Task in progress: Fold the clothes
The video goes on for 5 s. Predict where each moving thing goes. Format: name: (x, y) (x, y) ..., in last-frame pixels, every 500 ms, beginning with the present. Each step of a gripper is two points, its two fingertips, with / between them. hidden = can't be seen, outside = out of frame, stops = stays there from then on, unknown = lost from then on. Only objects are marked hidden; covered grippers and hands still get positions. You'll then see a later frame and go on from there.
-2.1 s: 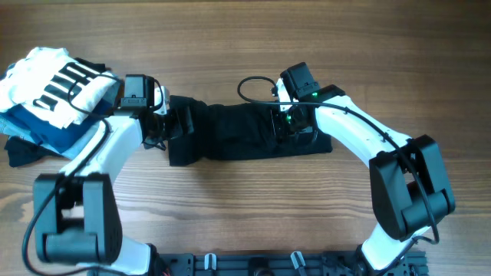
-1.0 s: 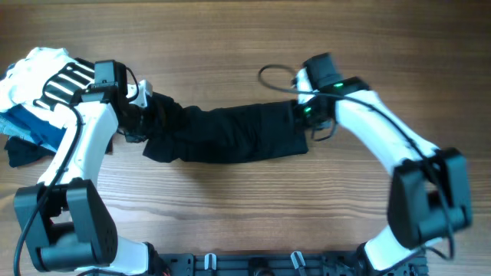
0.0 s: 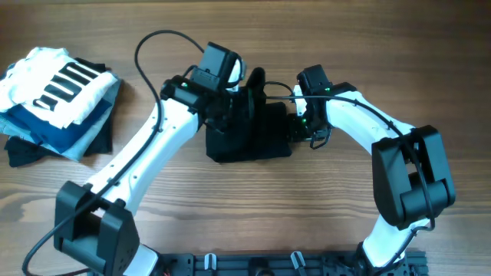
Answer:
black garment: (247, 126) (249, 126) (249, 128) (249, 129) (250, 132) (251, 135) (252, 137) (253, 139) (256, 142) stops
robot's left gripper: (248, 110)/(250, 109) (260, 108)/(265, 108) (214, 91)/(223, 89) (214, 111)/(222, 109) (213, 125)/(220, 124) (215, 137)/(218, 137) (200, 111)/(225, 106) (205, 138)/(219, 135) (207, 153)/(227, 148) (197, 128)/(228, 118) (214, 141)/(246, 135)
robot's right gripper: (288, 138)/(301, 137) (288, 138)/(301, 137) (280, 108)/(297, 105) (273, 129)/(276, 129) (287, 130)/(287, 130) (296, 128)/(298, 128) (282, 137)/(296, 136) (289, 147)/(289, 147) (309, 126)/(311, 126) (256, 152)/(258, 152) (286, 153)/(287, 153)

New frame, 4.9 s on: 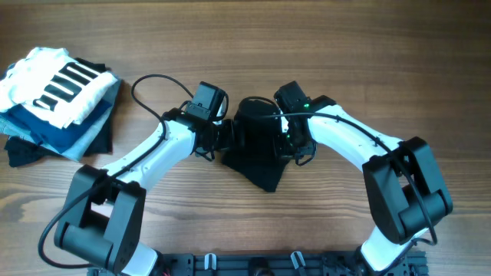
black garment: (258, 145) (264, 143) (262, 139) (222, 107) (156, 95) (89, 84) (51, 78) (52, 81) (46, 83) (41, 82) (41, 81)
robot's left gripper: (213, 144)/(243, 138) (223, 118)/(251, 111) (257, 125)/(259, 125) (194, 68)/(194, 68) (30, 52)/(30, 51) (27, 35)/(27, 35) outside (33, 57)/(48, 33) (24, 59)/(36, 41) (139, 61)/(170, 50) (148, 132)/(186, 124)
robot's right gripper: (283, 156)/(284, 156) (290, 130)/(304, 129) (293, 131)/(306, 130) (321, 118)/(334, 119) (321, 119)/(334, 120) (321, 118)/(335, 120) (320, 118)/(335, 120) (320, 118)/(335, 120) (320, 118)/(336, 120) (316, 98)/(348, 102) (323, 110)/(361, 117)

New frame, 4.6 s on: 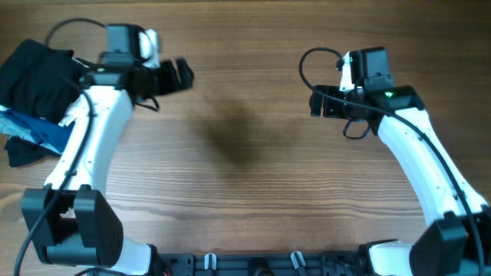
robot's left gripper: (157, 85)/(191, 76) (142, 133)/(182, 126) (126, 165)/(168, 160) (126, 168)/(168, 163) (126, 169)/(168, 163) (126, 169)/(168, 163) (126, 169)/(168, 163) (121, 172)/(163, 165) (113, 148)/(152, 142) (118, 149)/(157, 144) (118, 149)/(157, 144)
robot's right gripper: (312, 102)/(349, 104) (333, 117)/(372, 124) (351, 141)/(392, 150) (358, 143)/(400, 146) (341, 144)/(380, 138) stops

